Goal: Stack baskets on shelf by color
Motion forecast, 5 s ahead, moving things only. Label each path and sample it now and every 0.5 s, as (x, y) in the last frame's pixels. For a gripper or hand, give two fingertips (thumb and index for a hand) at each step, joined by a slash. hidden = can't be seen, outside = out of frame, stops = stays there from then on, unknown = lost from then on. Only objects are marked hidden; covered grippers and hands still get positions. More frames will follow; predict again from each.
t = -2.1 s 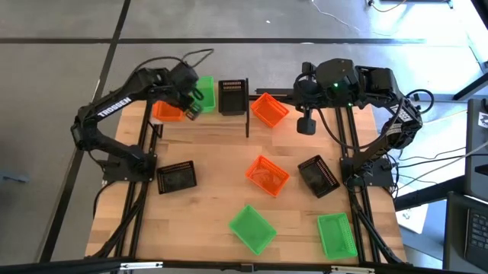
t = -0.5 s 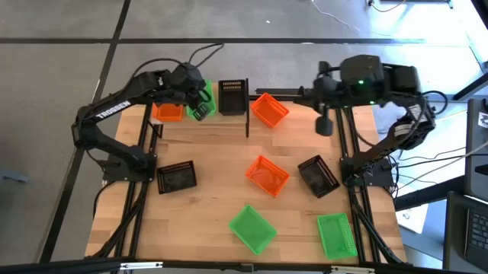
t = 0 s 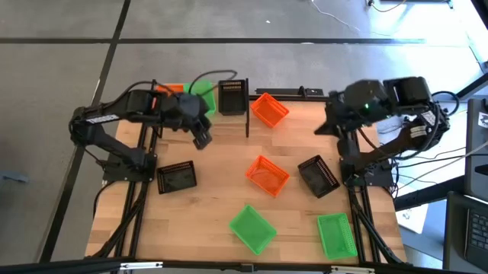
black plastic basket: (319, 176) (319, 176) (319, 176) (319, 176) (319, 176) (321, 175) (319, 158) (294, 124) (269, 86) (243, 80) (237, 82)
robot's left gripper: (211, 122)/(212, 126) (210, 144)/(212, 147) (209, 148)/(210, 151) (208, 148)/(209, 151) (208, 148)/(209, 151) (208, 148)/(210, 151) (208, 148)/(210, 152) (208, 146)/(210, 149) (208, 131)/(210, 134) (206, 120)/(208, 123) (204, 111)/(207, 114)
robot's right gripper: (316, 136)/(316, 136) (327, 164)/(327, 164) (315, 171)/(315, 167) (303, 178)/(307, 175) (304, 182)/(308, 179) (306, 183)/(307, 181) (307, 167)/(307, 167) (289, 141)/(289, 141) (273, 100)/(273, 100) (249, 96)/(249, 96) (245, 94)/(245, 94)

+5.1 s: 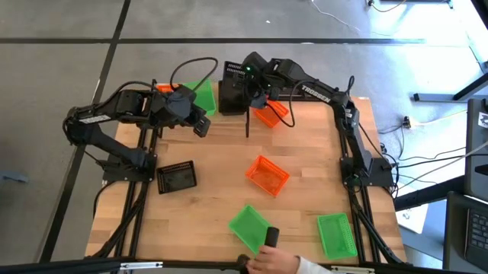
black plastic basket: (236, 83) (235, 85) (234, 87) (233, 88) (232, 91) (231, 94) stops
human hand: (249, 270)/(246, 263) (249, 269)/(245, 262) (248, 266)/(244, 260) (247, 264)/(243, 257) (248, 262)/(243, 254) (248, 259)/(243, 252) (256, 262)/(250, 254) outside outside outside outside
robot's left gripper: (204, 109)/(207, 112) (202, 105)/(205, 107) (197, 102)/(200, 104) (196, 101)/(198, 104) (196, 101)/(198, 104) (196, 101)/(198, 104) (194, 102)/(197, 104) (185, 111)/(188, 113) (177, 135)/(180, 137) (173, 154)/(176, 156) (179, 155)/(182, 157)
robot's right gripper: (245, 93)/(245, 93) (245, 95)/(245, 95) (244, 97)/(242, 96) (244, 96)/(243, 96) (243, 96)/(239, 94) (244, 95)/(240, 92) (244, 91)/(240, 88) (258, 84)/(256, 78) (272, 112)/(270, 107) (278, 132)/(277, 128) (280, 149)/(282, 146)

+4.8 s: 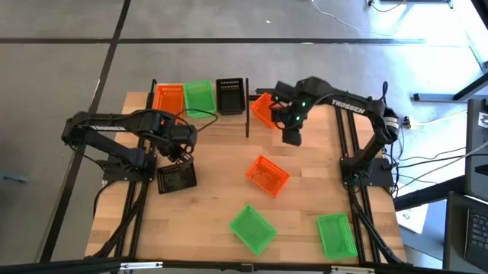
orange plastic basket: (268, 176) (268, 176) (268, 176) (268, 179) (268, 181) (267, 183) (262, 172) (257, 161) (251, 140) (248, 134) (246, 131)
robot's left gripper: (177, 155)/(179, 157) (181, 155)/(183, 157) (183, 155)/(185, 157) (183, 155)/(185, 157) (183, 155)/(185, 157) (183, 155)/(185, 157) (183, 155)/(185, 157) (201, 144)/(203, 147) (224, 134)/(226, 137) (229, 123)/(230, 126) (228, 120)/(230, 124)
robot's right gripper: (283, 143)/(284, 140) (275, 158)/(278, 156) (271, 167)/(274, 164) (270, 166)/(273, 163) (268, 171)/(270, 168) (267, 174)/(268, 171) (266, 169)/(266, 168) (258, 149)/(258, 149) (252, 123)/(252, 123) (248, 117)/(248, 117) (247, 116)/(247, 116)

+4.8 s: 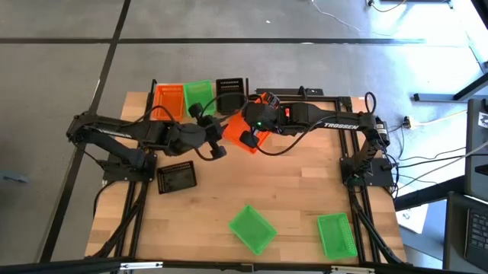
orange plastic basket: (246, 131) (246, 131) (247, 130) (247, 129) (245, 129) (242, 132) (240, 138) (236, 141) (205, 128) (181, 114) (171, 104)
robot's left gripper: (227, 119)/(229, 123) (229, 120)/(231, 124) (232, 119)/(233, 123) (232, 118)/(232, 120) (231, 118)/(231, 118) (232, 120)/(232, 120) (230, 126)/(230, 126) (228, 125)/(228, 125) (202, 107)/(202, 107) (176, 94)/(176, 94) (165, 81)/(165, 81)
robot's right gripper: (247, 116)/(247, 116) (247, 116)/(247, 116) (247, 116)/(247, 116) (248, 116)/(248, 116) (246, 118)/(247, 118) (244, 123)/(246, 119) (244, 123)/(247, 119) (249, 121)/(251, 117) (265, 110)/(267, 105) (267, 107)/(269, 102) (267, 104)/(269, 99)

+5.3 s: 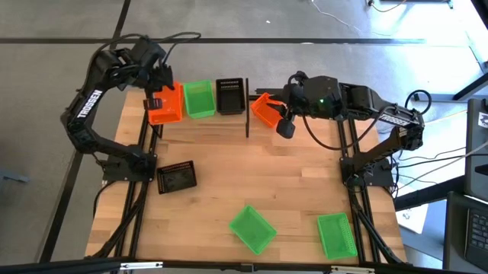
robot's left gripper: (162, 83)/(162, 83) (161, 84)/(161, 84) (164, 84)/(164, 84) (164, 82)/(165, 85) (167, 75)/(168, 78) (167, 78)/(169, 80) (171, 81)/(172, 82) (171, 83)/(171, 83) (171, 83)/(171, 83) (170, 86)/(170, 86) (179, 89)/(179, 89)
robot's right gripper: (267, 104)/(269, 99) (267, 104)/(269, 99) (267, 104)/(269, 99) (267, 104)/(269, 99) (268, 100)/(271, 95) (268, 101)/(270, 95) (268, 101)/(270, 96) (268, 101)/(270, 96) (268, 101)/(271, 96) (268, 101)/(271, 96) (278, 113)/(279, 107)

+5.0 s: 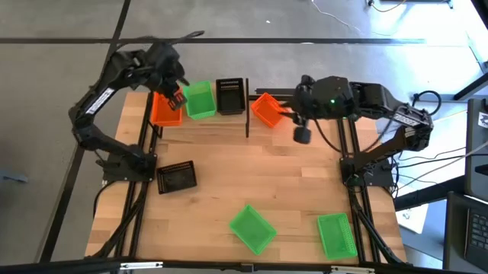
green plastic basket: (252, 229) (252, 229) (252, 229) (252, 229) (252, 229) (252, 229) (252, 226) (246, 209) (228, 177) (211, 124) (203, 98)
robot's left gripper: (179, 89)/(179, 89) (189, 116)/(189, 116) (199, 132)/(199, 132) (199, 142)/(199, 142) (199, 146)/(199, 146) (199, 147)/(199, 147) (199, 147)/(199, 147) (197, 147)/(197, 147) (187, 134)/(187, 134) (184, 129)/(184, 129) (183, 122)/(183, 122)
robot's right gripper: (278, 113)/(279, 107) (304, 144)/(303, 139) (314, 185)/(314, 181) (292, 206)/(295, 203) (266, 216)/(268, 213) (258, 217)/(261, 214) (255, 213)/(258, 210) (252, 199)/(252, 199) (234, 163)/(234, 163) (219, 106)/(219, 106) (214, 82)/(214, 82)

